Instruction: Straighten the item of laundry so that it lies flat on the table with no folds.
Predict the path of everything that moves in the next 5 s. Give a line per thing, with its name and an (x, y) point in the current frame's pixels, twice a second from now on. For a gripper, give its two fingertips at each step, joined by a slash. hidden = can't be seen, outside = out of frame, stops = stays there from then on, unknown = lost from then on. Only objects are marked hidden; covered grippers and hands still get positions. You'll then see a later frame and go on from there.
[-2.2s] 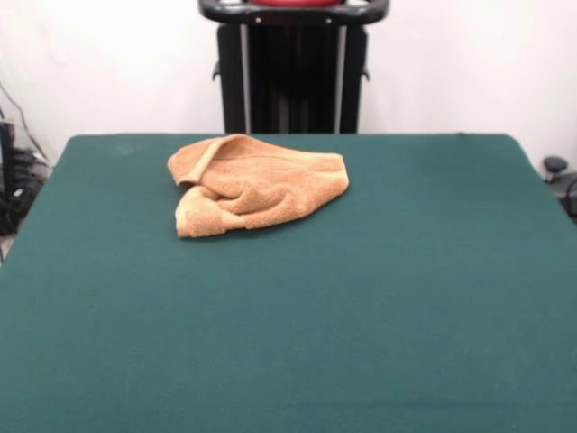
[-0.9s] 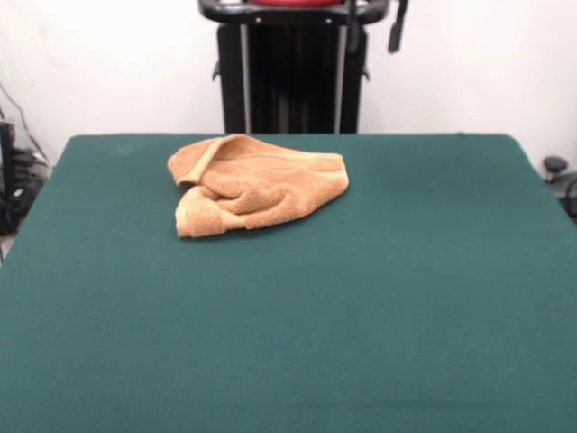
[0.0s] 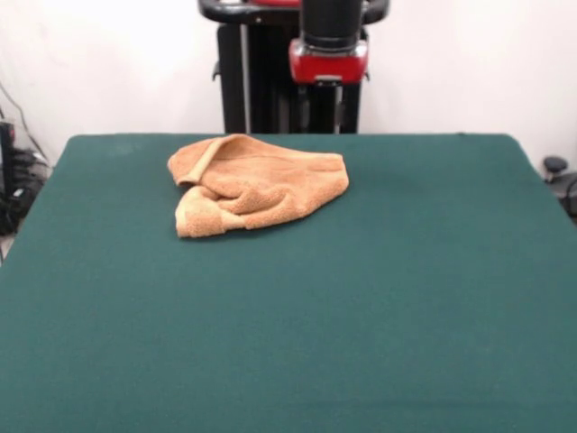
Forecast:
gripper: (339, 124)/(312, 123) (313, 129)/(286, 130) (302, 126)/(276, 127) (308, 129)/(281, 130) (296, 126)/(269, 127) (273, 126)/(246, 127) (275, 149)/(248, 151) (294, 176)/(267, 179) (292, 175)/(266, 177) (291, 174)/(264, 176) (276, 168)/(250, 172)

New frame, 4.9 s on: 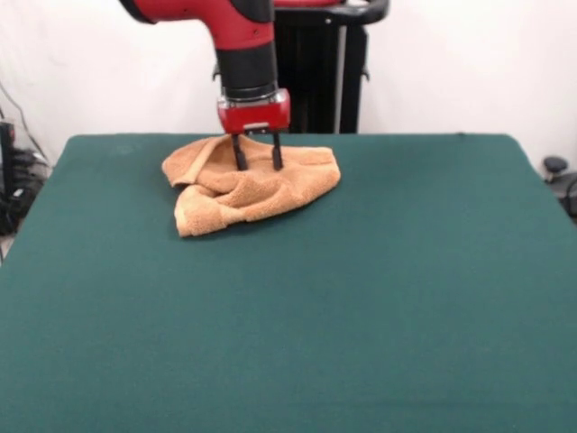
orange towel: (245, 180) (244, 180) (244, 180) (244, 180) (244, 180) (245, 180) (248, 181) (256, 182) (284, 182) (332, 182) (375, 178)
gripper: (278, 169)/(252, 172) (276, 166)/(251, 171) (277, 166)/(252, 172) (278, 169)/(252, 172) (278, 171)/(252, 173) (278, 172)/(252, 172) (283, 176)/(257, 174) (289, 179)/(263, 174) (314, 184)/(289, 178) (365, 186)/(341, 179) (418, 181)/(394, 175)

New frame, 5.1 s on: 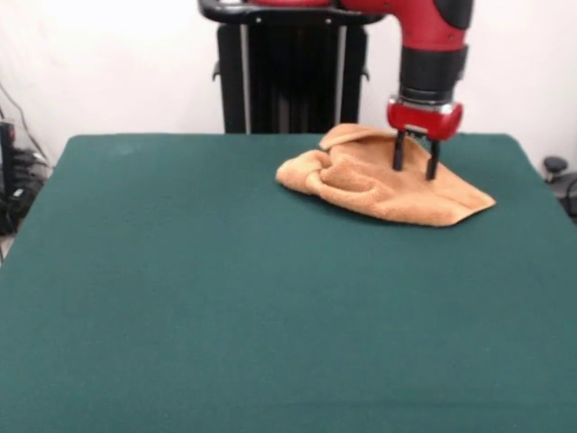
orange towel: (383, 178) (388, 177) (386, 176) (377, 168) (363, 148) (357, 139) (354, 136) (349, 139) (340, 146) stops
gripper: (425, 180)/(401, 173) (442, 171)/(418, 163) (439, 156)/(415, 150) (398, 142)/(376, 136) (366, 125)/(346, 119) (360, 120)/(340, 115) (352, 118)/(333, 112) (332, 126)/(309, 119) (313, 136)/(288, 128) (296, 131)/(267, 122) (283, 133)/(254, 124)

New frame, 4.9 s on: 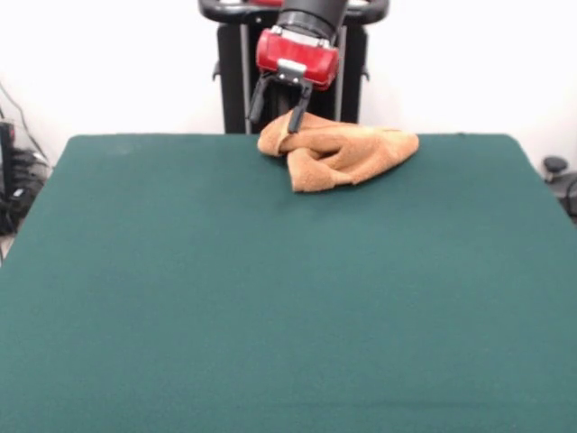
orange towel: (337, 150) (338, 150) (345, 150) (356, 152) (362, 154) (367, 155) (371, 154) (363, 149) (344, 144) (339, 145) (337, 145)
gripper: (286, 129)/(257, 120) (273, 153)/(249, 145) (293, 162)/(271, 155) (311, 168)/(289, 162) (314, 167)/(299, 164) (319, 169)/(319, 169) (325, 167)/(325, 167) (296, 148)/(296, 148) (259, 142)/(259, 142) (252, 147)/(251, 147) (234, 149)/(211, 150)

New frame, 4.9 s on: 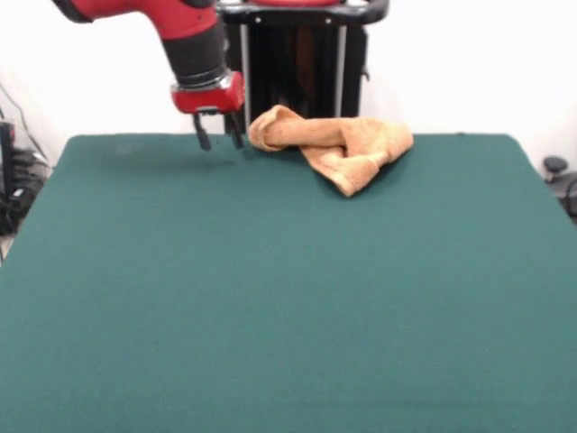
orange towel: (337, 145) (337, 145) (337, 145) (337, 145) (337, 145) (337, 145) (337, 145) (342, 143) (352, 145) stops
gripper: (240, 149)/(217, 150) (215, 156)/(190, 157) (233, 161)/(207, 163) (272, 168)/(271, 168) (283, 159)/(283, 159) (289, 152)/(263, 153) (307, 155)/(281, 156) (335, 140)/(309, 140) (357, 142)/(331, 142) (370, 160)/(345, 161) (356, 159)/(344, 160)

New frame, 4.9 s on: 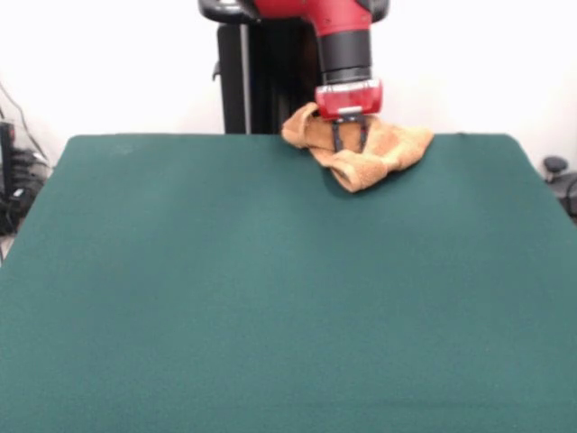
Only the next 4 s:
gripper: (363, 158)/(344, 160) (349, 160)/(349, 160) stops

